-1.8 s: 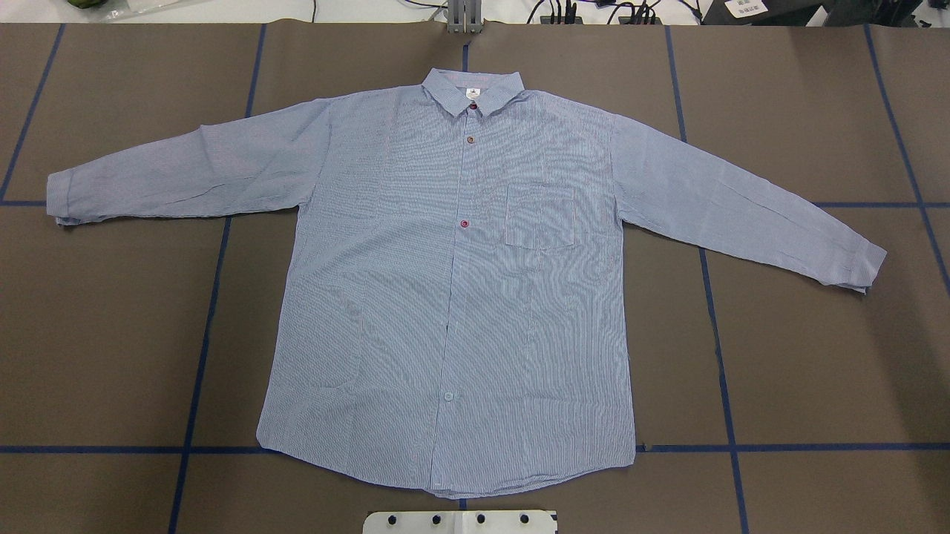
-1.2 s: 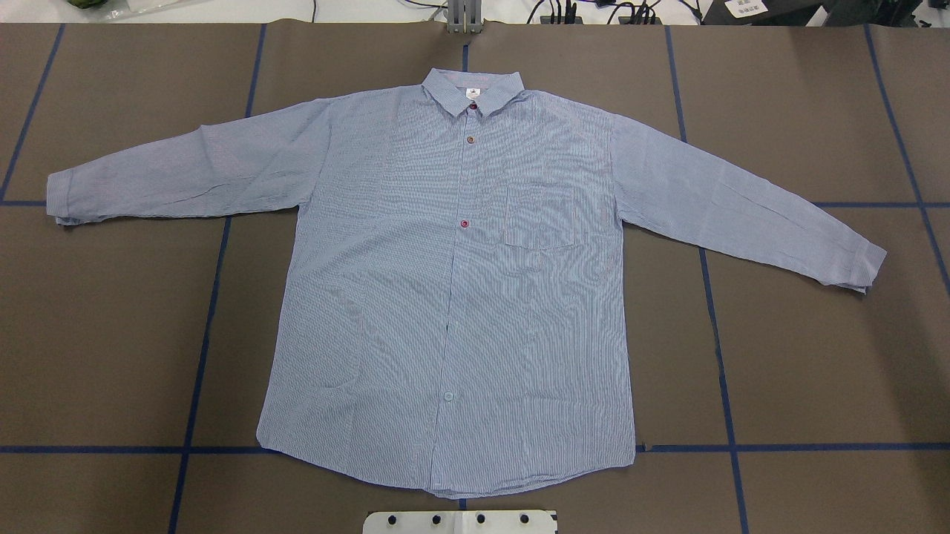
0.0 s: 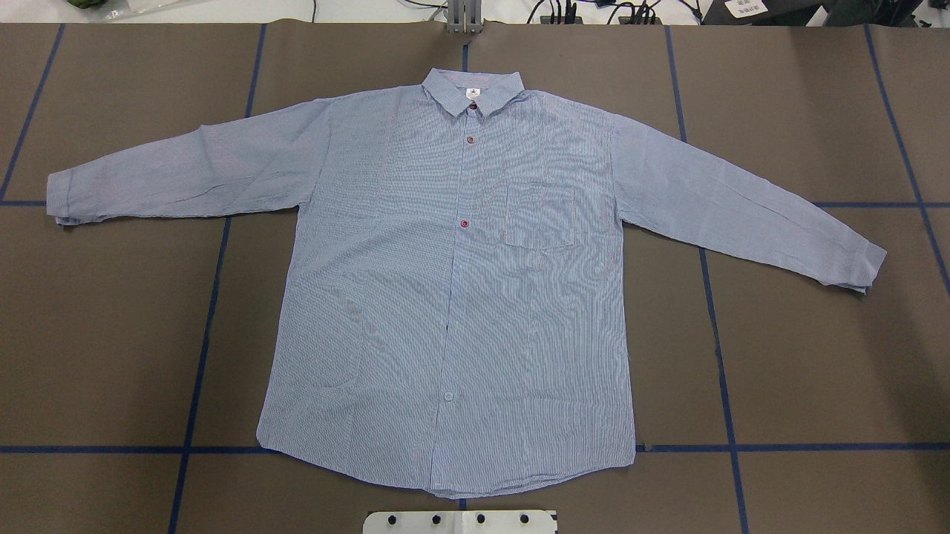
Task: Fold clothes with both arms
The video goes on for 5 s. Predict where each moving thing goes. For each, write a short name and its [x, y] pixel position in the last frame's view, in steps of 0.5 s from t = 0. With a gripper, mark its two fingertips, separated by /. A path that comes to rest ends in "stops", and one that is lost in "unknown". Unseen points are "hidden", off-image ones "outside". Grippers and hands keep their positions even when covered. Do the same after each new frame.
light blue striped shirt: [460, 263] [460, 263] [460, 263] [460, 263] [460, 263] [460, 263] [460, 263] [460, 263] [460, 263] [446, 265] [437, 268]
robot's right gripper: outside [910, 214]/outside [870, 244]/[919, 251] [838, 266]/[883, 274] [851, 272]/[889, 279] [849, 273]/[878, 278] [848, 274]/[874, 278] [860, 276]/[861, 276] [835, 250]/[835, 250] [703, 164]/[703, 164] [508, 128]/[508, 128]

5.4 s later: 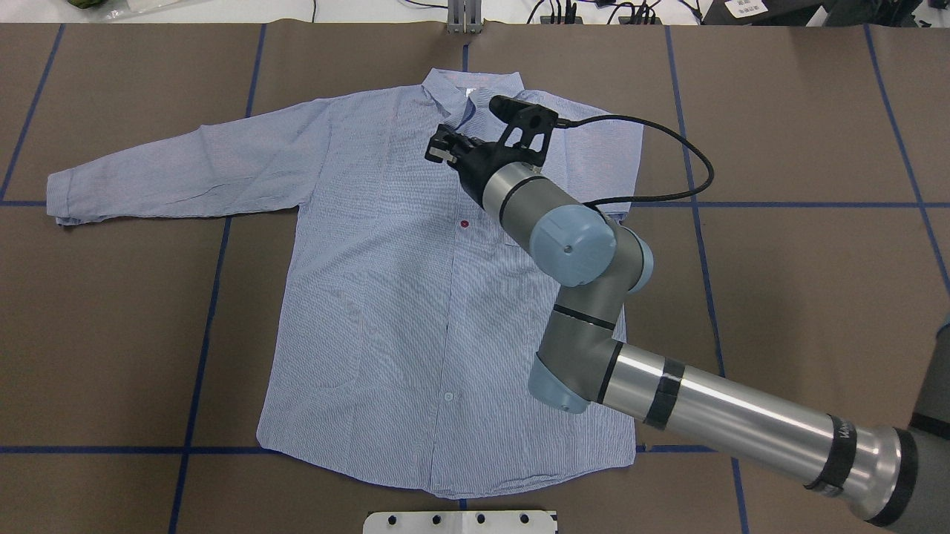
robot's left gripper: outside outside outside outside outside outside outside [5, 199]/[45, 199] [36, 207]/[67, 208] [50, 208]/[70, 208] [68, 206]/[68, 206]
robot's right gripper: [438, 128]/[439, 129] [391, 147]/[392, 147] [370, 188]/[386, 188] [370, 163]/[424, 164] [515, 101]/[577, 96] [777, 90]/[837, 71] [944, 103]/outside outside stops

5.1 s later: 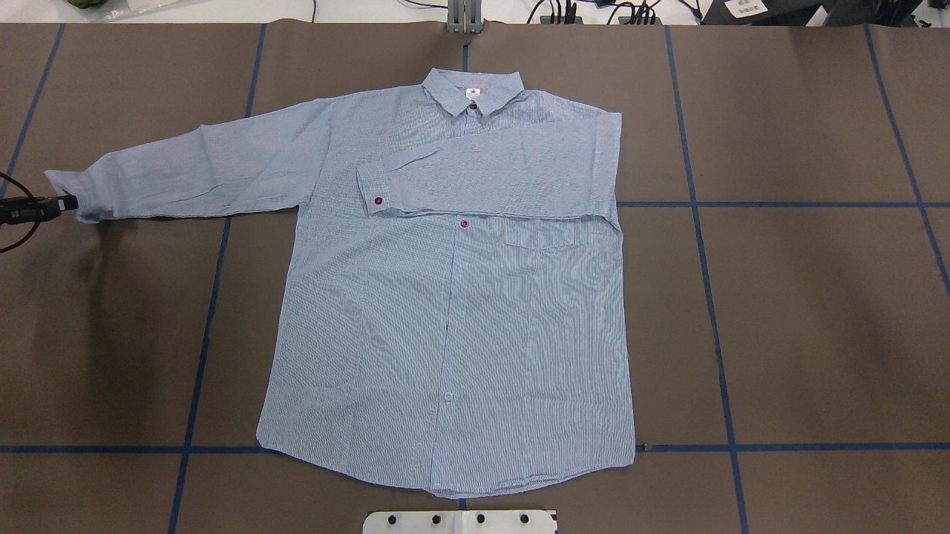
light blue striped shirt: [427, 271] [435, 276] [443, 280] [451, 285] [456, 289] stops
robot's left gripper: [75, 202]/[75, 202] [138, 141]/[139, 141] [304, 133]/[304, 133] [426, 123]/[427, 123] [497, 132]/[497, 132] [522, 182]/[537, 182] [489, 198]/[541, 209] [381, 205]/[434, 220] [255, 244]/[309, 259] [184, 297]/[240, 299] [215, 383]/[269, 379]
robot's right gripper: outside outside outside outside outside outside outside [851, 139]/[906, 133] [746, 246]/[801, 247] [671, 354]/[728, 355] [653, 379]/[715, 379]

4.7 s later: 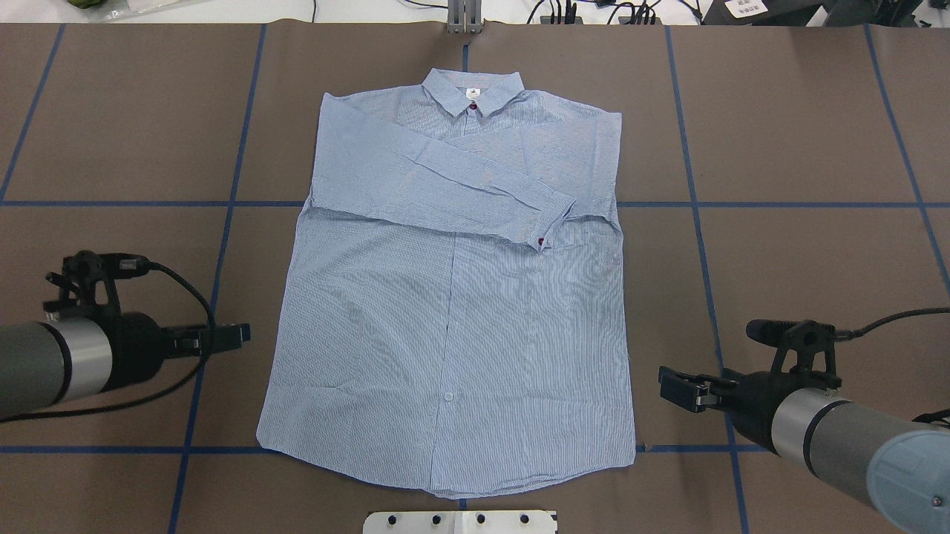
robot's left gripper: [193, 332]/[249, 331] [224, 406]/[279, 401] [254, 417]/[286, 414] [255, 419]/[283, 417] [256, 427]/[280, 425] [268, 434]/[282, 433] [276, 434]/[277, 434] [280, 434]/[281, 434] stops
robot's right gripper: [662, 371]/[720, 372] [635, 380]/[700, 381] [622, 378]/[687, 379] [623, 375]/[688, 376] [623, 373]/[688, 374] [623, 374]/[688, 376] [621, 381]/[685, 383] [617, 406]/[675, 411] [621, 436]/[656, 439] [613, 449]/[647, 451] [604, 449]/[635, 450]

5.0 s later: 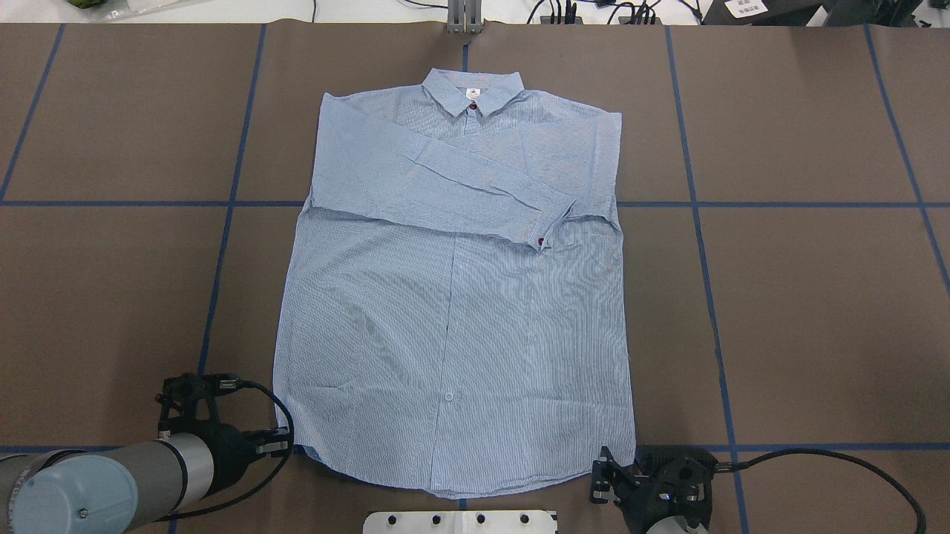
light blue striped shirt: [457, 289] [457, 289] [463, 293] [459, 341] [454, 352] [449, 295] [450, 260] [453, 249] stops
robot's left gripper: [286, 432]/[287, 432] [287, 433]/[288, 432] [289, 430]/[289, 430] [250, 471]/[251, 470] [228, 446]/[229, 446] [265, 310]/[266, 310] [268, 205]/[268, 205] [285, 169]/[285, 169] stops
robot's right gripper: [604, 449]/[636, 450] [621, 446]/[622, 446] [633, 442]/[635, 442] [686, 452]/[687, 452] [691, 421]/[692, 421] [627, 300]/[628, 300] [613, 196]/[614, 196] [605, 165]/[607, 166] [602, 162]/[603, 162] [603, 158]/[604, 158] [606, 155]/[607, 155]

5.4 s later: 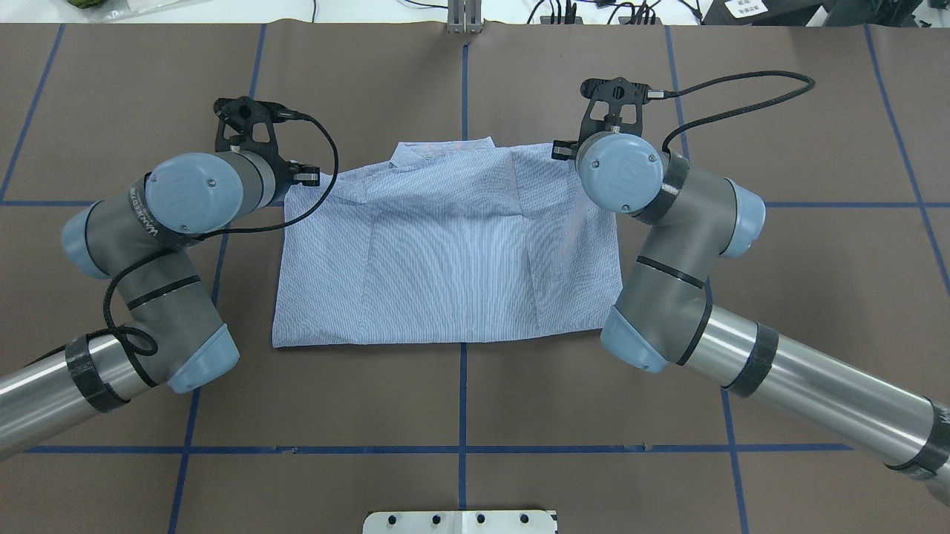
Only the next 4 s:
light blue striped shirt: [453, 246] [453, 246] [453, 246] [453, 246] [453, 246] [453, 246] [453, 246] [449, 244] [401, 240]
robot's left gripper: [294, 168]/[295, 168] [284, 160]/[310, 165] [272, 204]/[324, 209] [269, 293]/[318, 290] [264, 310]/[304, 305] [271, 327]/[309, 323] [286, 331]/[306, 329] [288, 328]/[289, 328] [226, 255]/[226, 255]
robot's right gripper: [589, 147]/[591, 148] [572, 131]/[617, 133] [590, 136]/[647, 137] [589, 139]/[647, 140] [586, 144]/[643, 145] [584, 148]/[641, 149] stops

